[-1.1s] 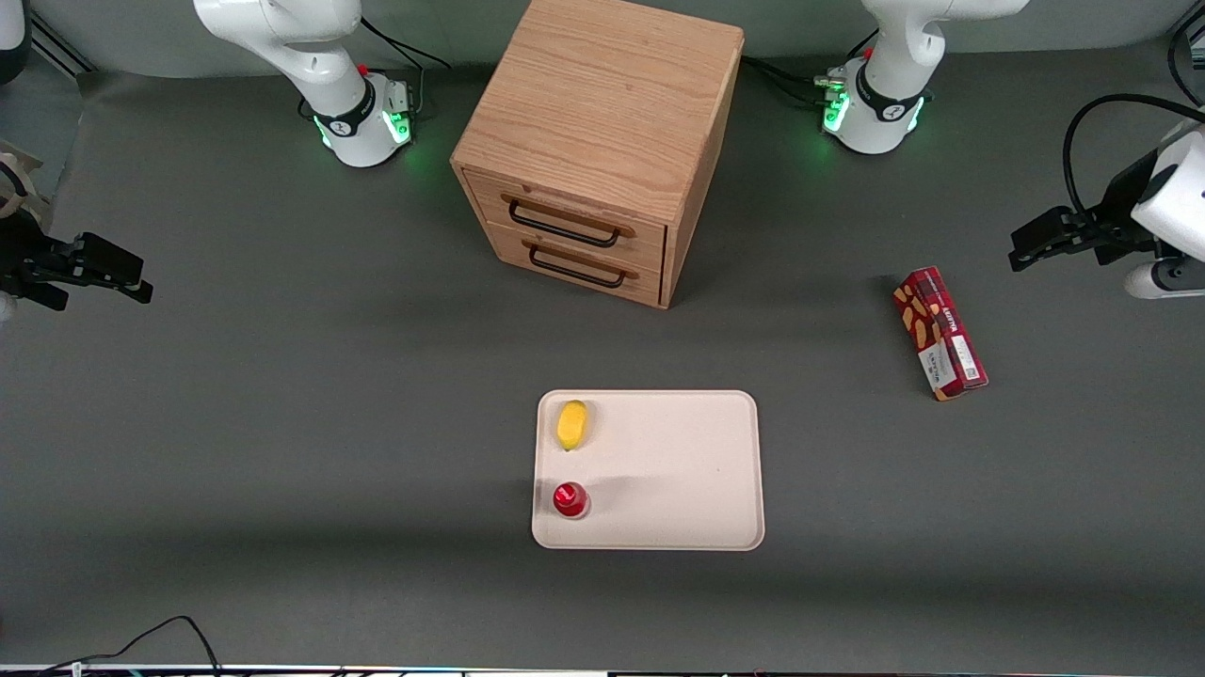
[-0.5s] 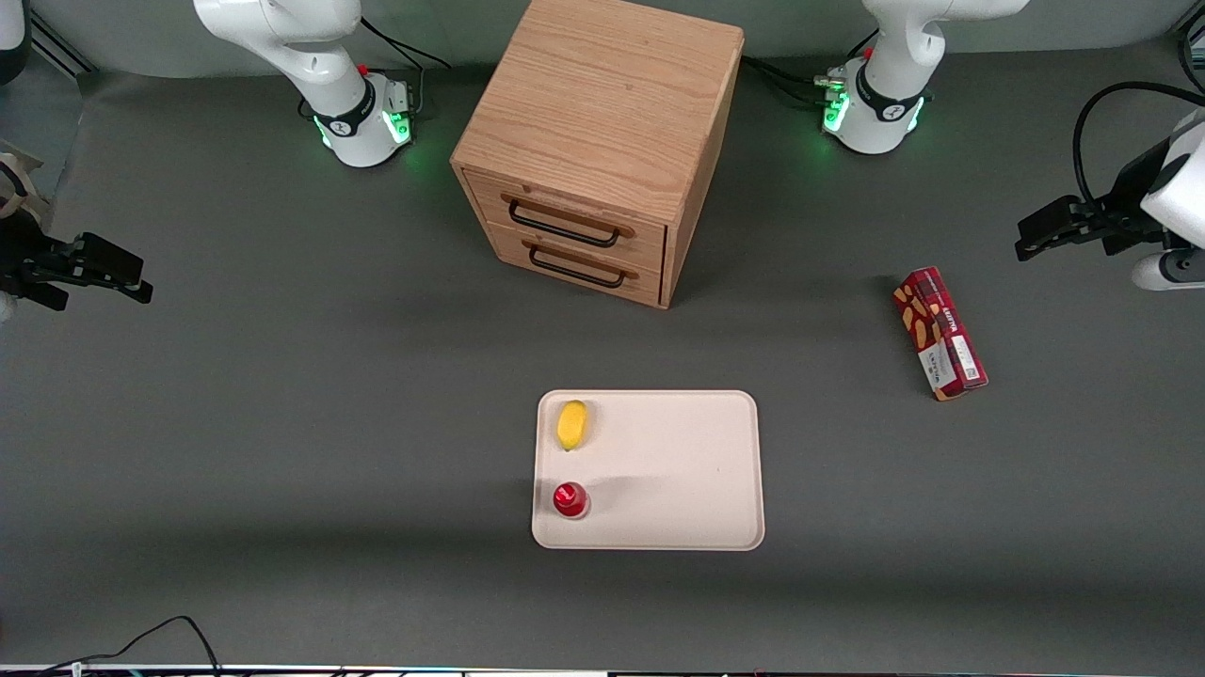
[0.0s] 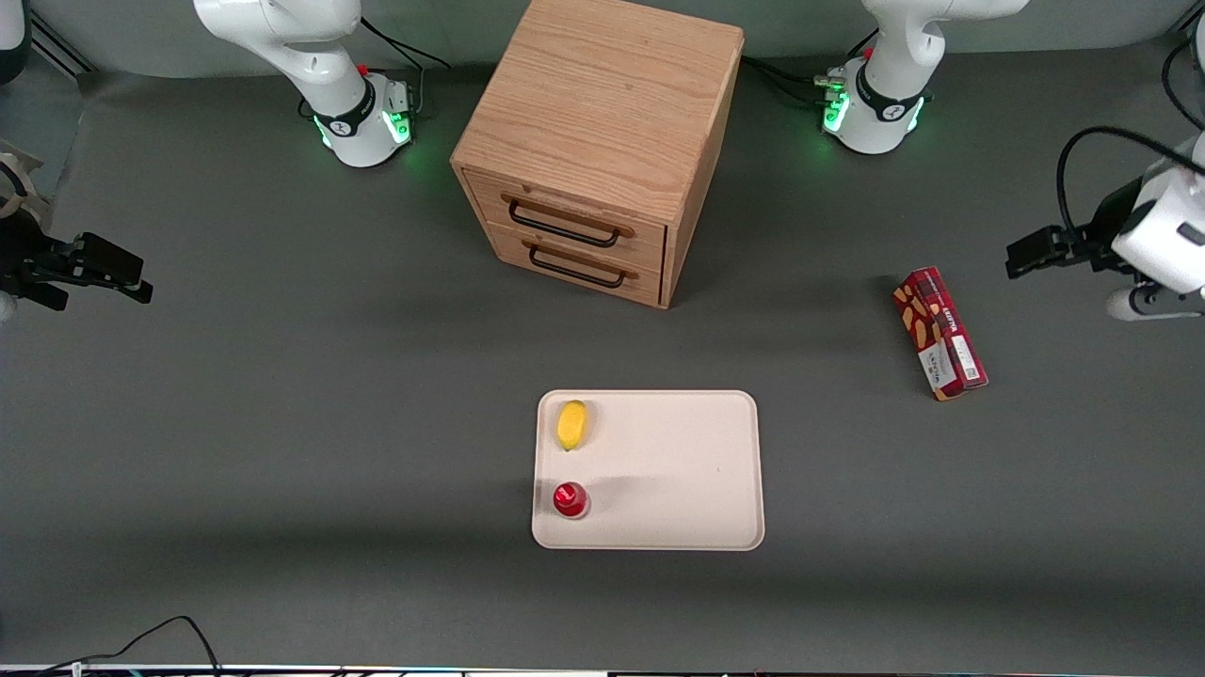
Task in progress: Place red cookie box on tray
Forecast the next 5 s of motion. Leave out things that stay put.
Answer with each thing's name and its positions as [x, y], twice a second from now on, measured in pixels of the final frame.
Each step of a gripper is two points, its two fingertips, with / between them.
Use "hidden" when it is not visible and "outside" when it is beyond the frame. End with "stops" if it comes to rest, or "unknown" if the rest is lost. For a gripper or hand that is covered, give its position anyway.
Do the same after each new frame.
red cookie box: [940, 333] [940, 333] [940, 333] [940, 333] [936, 335] [952, 329] [987, 302] [1026, 256] [869, 344] [759, 412] [727, 447]
gripper: [1012, 272]/[1089, 264] [985, 326]/[1049, 317] [936, 338]/[989, 331] [921, 339]/[971, 333] [925, 345]/[951, 342] [935, 342]/[947, 341] [996, 321]/[1009, 320] [1016, 272]/[1032, 272] [823, 357]/[837, 355] [755, 435]/[766, 430] [725, 460]/[735, 457]

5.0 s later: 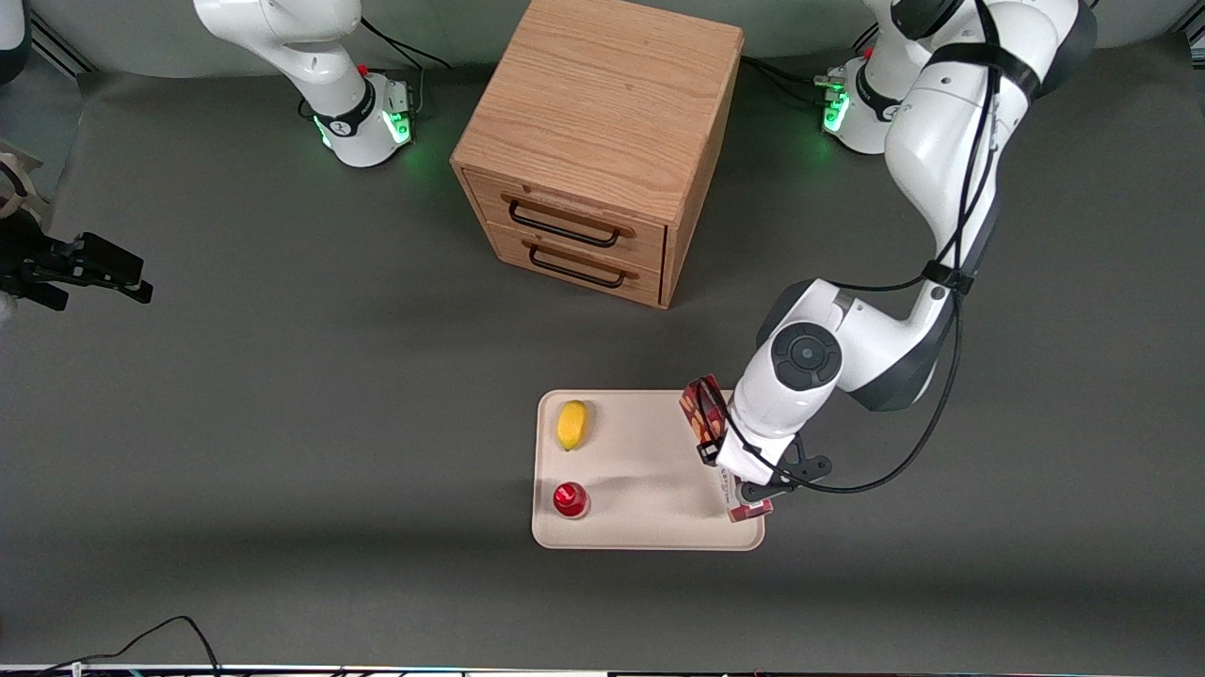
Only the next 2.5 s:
gripper: [725, 460]/[735, 457] [715, 455]/[725, 451] [726, 465]/[736, 462] [715, 470]/[750, 460] [728, 470]/[780, 450] [819, 413]/[888, 401]

